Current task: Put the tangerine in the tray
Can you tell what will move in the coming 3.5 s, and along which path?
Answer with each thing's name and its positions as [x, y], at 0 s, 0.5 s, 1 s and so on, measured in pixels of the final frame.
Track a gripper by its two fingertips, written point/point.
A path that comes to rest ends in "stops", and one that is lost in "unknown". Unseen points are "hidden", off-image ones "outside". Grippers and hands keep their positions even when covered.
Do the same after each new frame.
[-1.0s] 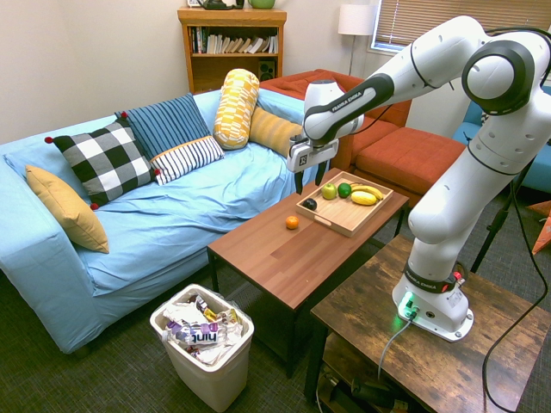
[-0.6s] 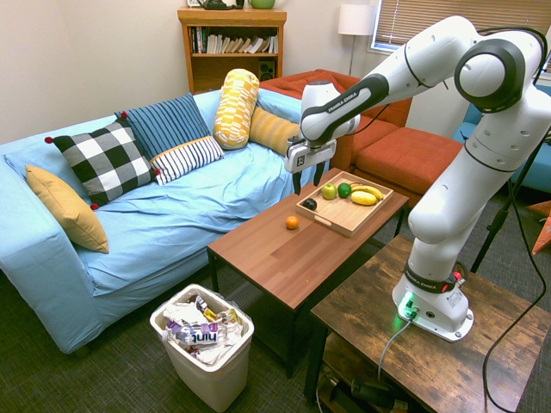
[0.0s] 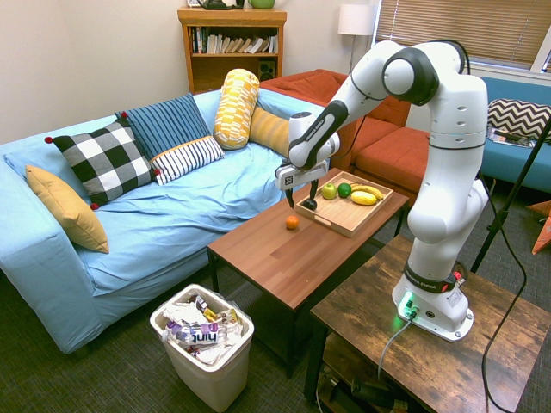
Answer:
orange tangerine: [292, 223] [292, 223] [292, 223] [292, 223] [292, 223] [306, 218] [325, 212] [344, 205]
robot gripper: [292, 207]/[311, 200] [290, 217]/[309, 211] [286, 221]/[305, 215] [284, 227]/[303, 220] [286, 227]/[300, 221] [301, 222]/[313, 217] [320, 215]/[331, 210] [339, 209]/[350, 204]

